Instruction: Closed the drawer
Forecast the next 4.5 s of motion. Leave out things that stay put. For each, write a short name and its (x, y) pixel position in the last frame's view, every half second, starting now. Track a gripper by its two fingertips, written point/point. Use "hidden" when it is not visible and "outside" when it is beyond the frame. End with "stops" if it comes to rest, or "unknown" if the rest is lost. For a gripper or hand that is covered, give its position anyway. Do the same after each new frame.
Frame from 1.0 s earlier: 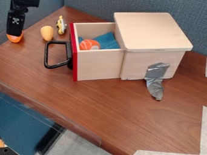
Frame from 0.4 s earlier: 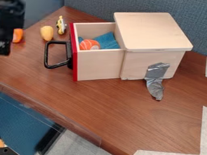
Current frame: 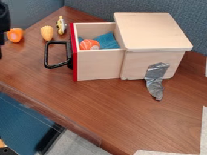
wooden drawer with red front and black handle: (94, 52) (94, 52) (94, 52) (97, 52) (108, 52) (129, 51) (140, 50) (141, 50) stops
black robot gripper: (0, 59)/(0, 41) (8, 64)/(8, 48) (28, 75)/(28, 61) (35, 72)/(34, 59) (50, 71)/(48, 58) (72, 68)/(68, 56) (81, 67)/(77, 55) (78, 69)/(75, 58) (76, 72)/(73, 60) (48, 60)/(46, 48)

